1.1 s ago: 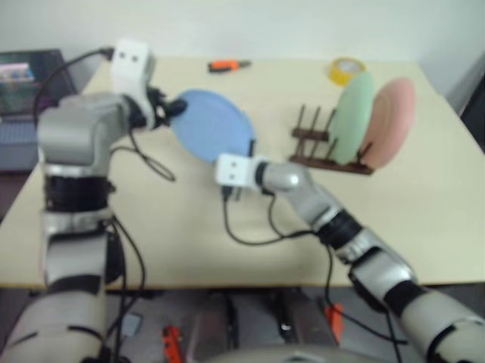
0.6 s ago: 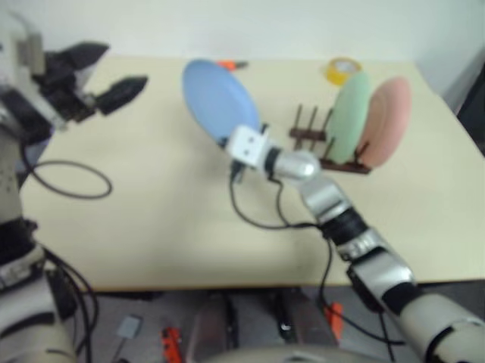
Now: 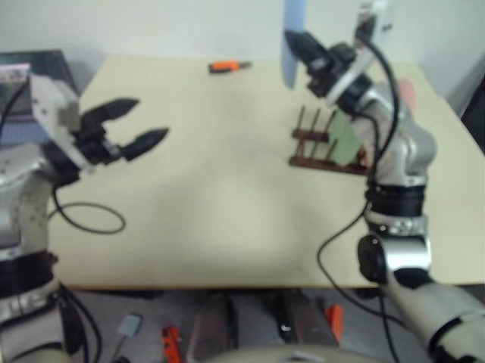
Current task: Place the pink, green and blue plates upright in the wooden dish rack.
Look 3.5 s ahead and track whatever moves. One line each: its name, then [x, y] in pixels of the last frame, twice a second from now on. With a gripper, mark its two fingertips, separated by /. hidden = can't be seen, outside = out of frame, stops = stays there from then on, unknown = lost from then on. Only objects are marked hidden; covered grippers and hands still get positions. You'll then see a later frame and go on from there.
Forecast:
blue plate: [294, 30] [315, 57] [318, 76] [320, 92] [317, 108] [315, 115] [315, 115] [310, 114]
left gripper: [139, 101]/[169, 130] [154, 110]/[182, 137] [157, 113]/[183, 139] [158, 116]/[185, 141] [158, 116]/[185, 142] [156, 118]/[183, 145] [151, 127]/[176, 157] [129, 129]/[155, 157]
right gripper: [284, 31]/[292, 31] [307, 59]/[314, 59] [311, 78]/[318, 78] [314, 90]/[321, 90] [311, 91]/[322, 89] [331, 95]/[356, 90] [442, 150]/[462, 135] [451, 156]/[468, 138]

